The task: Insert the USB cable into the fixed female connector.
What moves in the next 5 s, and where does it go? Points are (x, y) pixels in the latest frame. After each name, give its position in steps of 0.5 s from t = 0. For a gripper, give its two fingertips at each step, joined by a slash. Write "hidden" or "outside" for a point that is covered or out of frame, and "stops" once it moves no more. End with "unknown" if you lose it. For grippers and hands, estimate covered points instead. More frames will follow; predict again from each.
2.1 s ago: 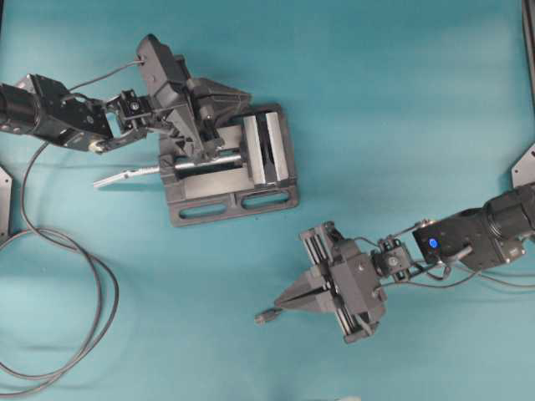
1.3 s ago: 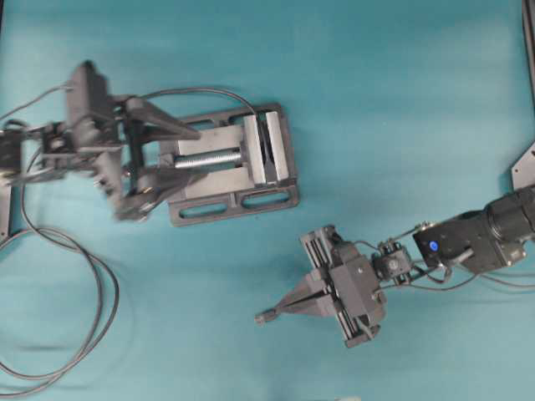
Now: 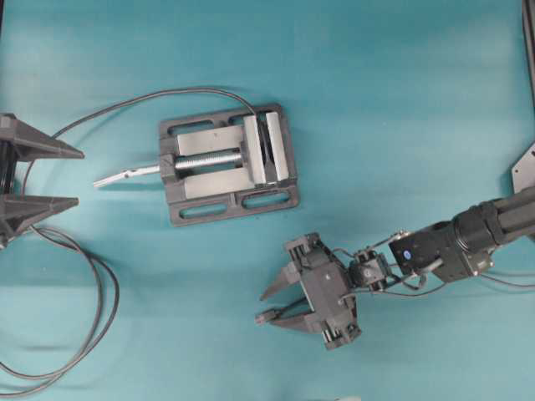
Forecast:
black USB cable plug: (267, 316) (266, 314) (265, 313) (265, 313) (272, 310) (280, 305) (276, 281) (277, 262) (279, 237) (287, 225) (288, 218)
robot's right gripper: (276, 331)/(262, 300) (282, 327)/(271, 301) (282, 331)/(273, 312) (281, 329)/(274, 314) (281, 328)/(275, 314) (284, 311)/(279, 297) (276, 282)/(276, 267) (276, 268)/(282, 254) (275, 241)/(286, 230) (283, 233)/(296, 225) (285, 217)/(300, 211)

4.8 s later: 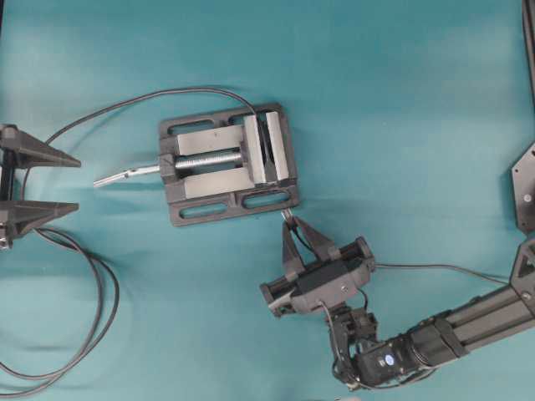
black USB cable plug: (289, 220) (286, 215) (282, 209) (278, 200) (276, 195) (275, 193) (275, 193) stops
robot's right gripper: (286, 222)/(300, 216) (283, 218)/(297, 213) (278, 212)/(293, 207) (275, 203)/(289, 199) (273, 197)/(288, 193) (271, 196)/(286, 192) (272, 194)/(287, 191) (271, 193)/(286, 189) (266, 186)/(281, 182) (265, 182)/(280, 179) (262, 178)/(277, 175)

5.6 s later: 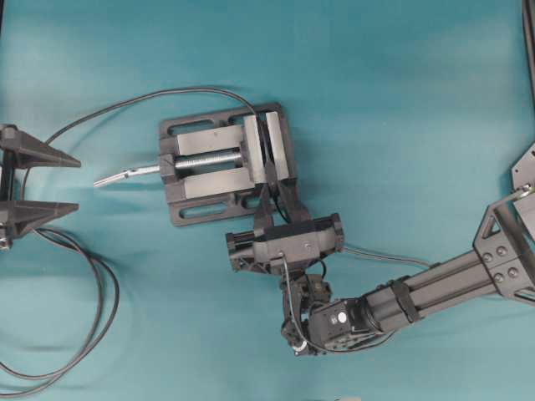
robot's right gripper: (256, 181)/(270, 178) (256, 182)/(270, 178) (252, 183)/(277, 176) (255, 188)/(280, 181) (258, 204)/(283, 196) (267, 207)/(291, 198) (286, 192)/(308, 177) (324, 169)/(341, 150) (360, 124)/(369, 105) (433, 121)/(438, 104) (479, 93)/(482, 81)

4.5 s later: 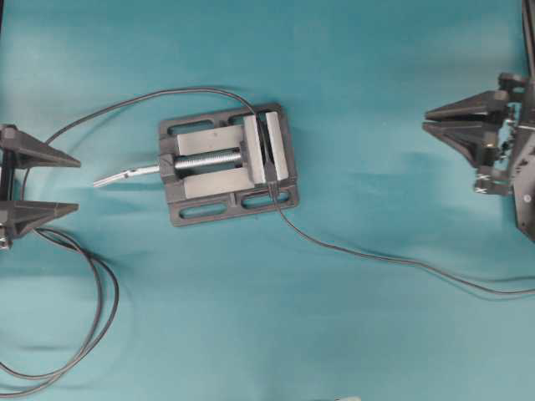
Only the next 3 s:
robot's right gripper: (434, 121)/(439, 104) (479, 93)/(483, 80) (520, 62)/(524, 49) (474, 98)/(478, 86) (472, 100)/(476, 88) (468, 109)/(472, 97) (466, 117)/(469, 106)

